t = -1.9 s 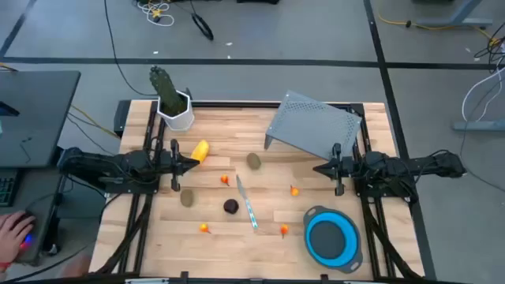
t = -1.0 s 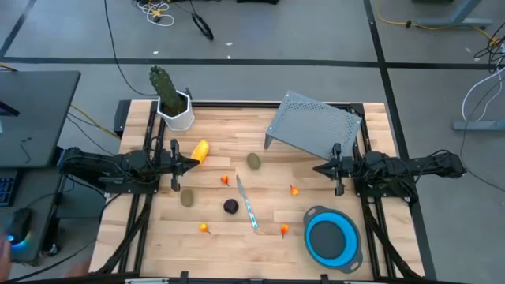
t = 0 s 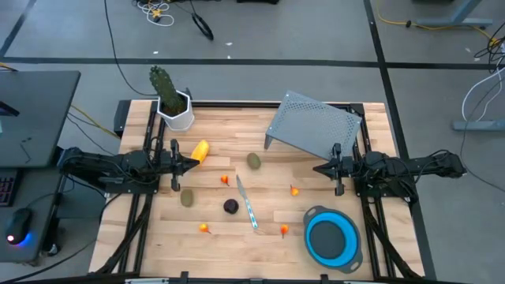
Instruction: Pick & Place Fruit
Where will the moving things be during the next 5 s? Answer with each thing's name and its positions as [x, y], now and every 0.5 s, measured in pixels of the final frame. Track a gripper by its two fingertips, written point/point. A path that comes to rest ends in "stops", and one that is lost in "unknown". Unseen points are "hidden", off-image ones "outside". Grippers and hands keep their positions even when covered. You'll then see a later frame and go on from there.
robot's left gripper: [200, 162]/[200, 163] [200, 162]/[200, 163] [200, 162]/[200, 163] [200, 162]/[200, 163] [200, 162]/[200, 163] [199, 157]/[199, 159] [200, 159]/[200, 160] [193, 148]/[194, 149] [192, 146]/[192, 147] [219, 154]/[220, 156] [230, 161]/[230, 173]
robot's right gripper: [313, 169]/[313, 169] [313, 169]/[313, 169] [313, 169]/[313, 169] [313, 169]/[313, 169] [313, 169]/[313, 169] [313, 169]/[313, 169] [313, 169]/[313, 169] [314, 167]/[314, 167] [316, 161]/[316, 161] [317, 188]/[317, 187] [337, 222]/[338, 217]

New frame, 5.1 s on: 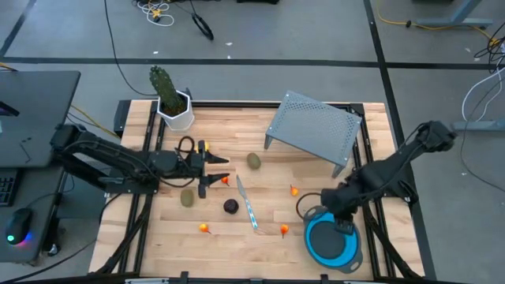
blue and grey collapsible colander: [333, 239] [333, 239] [333, 239] [333, 239] [329, 242] [319, 216] [305, 166] [302, 127] [302, 116] [312, 124] [317, 115]
robot's right gripper: [337, 224]/[338, 217] [334, 216]/[336, 205] [330, 213]/[332, 202] [330, 216]/[332, 209] [332, 217]/[333, 215] [326, 196]/[327, 194] [322, 139]/[323, 138] [321, 115]/[322, 114] [320, 107]/[321, 107] [332, 113]/[332, 113] [333, 104]/[334, 104]

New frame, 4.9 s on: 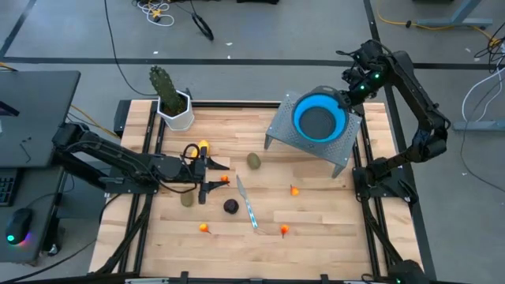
blue and grey collapsible colander: [320, 117] [304, 108] [305, 108] stops
robot's left gripper: [230, 168]/[230, 181] [230, 169]/[230, 182] [229, 170]/[229, 182] [229, 170]/[229, 182] [229, 170]/[229, 182] [229, 170]/[229, 182] [229, 167]/[230, 180] [228, 160]/[230, 172] [230, 155]/[233, 166] [245, 153]/[250, 164] [250, 154]/[256, 168]
robot's right gripper: [338, 109]/[338, 108] [321, 102]/[322, 102] [323, 103]/[324, 103] [323, 103]/[325, 102] [322, 105]/[325, 104] [328, 104]/[332, 101] [319, 114]/[323, 108] [310, 131]/[314, 124] [301, 149]/[305, 140] [293, 149]/[297, 140] [296, 156]/[301, 147]

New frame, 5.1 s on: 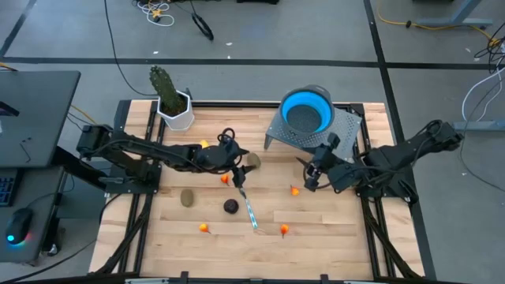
brown kiwi: [253, 161] [253, 161] [253, 161] [253, 161] [253, 161] [253, 161] [253, 161] [255, 152] [257, 143] [259, 134] [271, 131]
robot's left gripper: [249, 152]/[256, 166] [254, 155]/[261, 169] [254, 157]/[261, 171] [255, 156]/[262, 173] [254, 151]/[260, 169] [254, 151]/[260, 168] [252, 151]/[259, 167] [251, 150]/[257, 164] [254, 139]/[261, 154] [261, 123]/[268, 140] [278, 115]/[284, 134]
robot's right gripper: [296, 158]/[301, 149] [298, 165]/[302, 156] [300, 173]/[304, 164] [301, 173]/[304, 164] [302, 170]/[306, 161] [302, 169]/[306, 160] [302, 169]/[306, 160] [302, 169]/[306, 160] [306, 171]/[310, 161] stops

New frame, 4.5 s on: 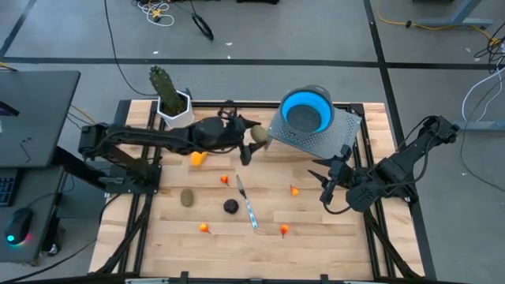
brown kiwi: [259, 134] [271, 131] [284, 128] [295, 124] [299, 119] [304, 113] stops
robot's left gripper: [261, 123]/[268, 140] [278, 115]/[284, 134] [295, 118]/[300, 138] [295, 115]/[300, 134] [295, 108]/[304, 128] [293, 103]/[303, 124] [271, 110]/[280, 133] [247, 147]/[254, 169] [221, 169]/[229, 187] [202, 167]/[213, 181] [191, 159]/[204, 171]
robot's right gripper: [308, 170]/[312, 161] [308, 171]/[312, 162] [313, 177]/[316, 167] [315, 179]/[318, 169] stops

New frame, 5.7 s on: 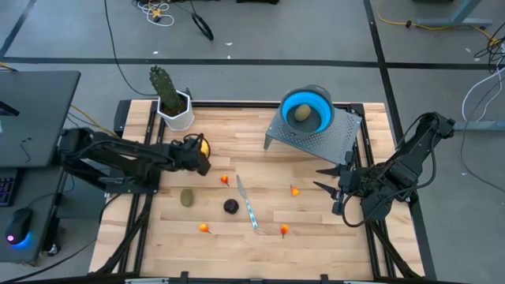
yellow mango: [200, 153] [200, 153] [204, 153] [211, 151] [234, 137] [257, 124] [274, 107] [285, 94] [294, 96] [301, 107] [307, 118]
robot's left gripper: [191, 149]/[206, 159] [193, 147]/[208, 156] [198, 148]/[210, 155] [215, 148]/[223, 153] [240, 131]/[247, 139] [263, 112]/[270, 123] [280, 95]/[288, 107] [289, 86]/[296, 98] [298, 83]/[305, 94] [296, 81]/[305, 96] [292, 95]/[297, 113]

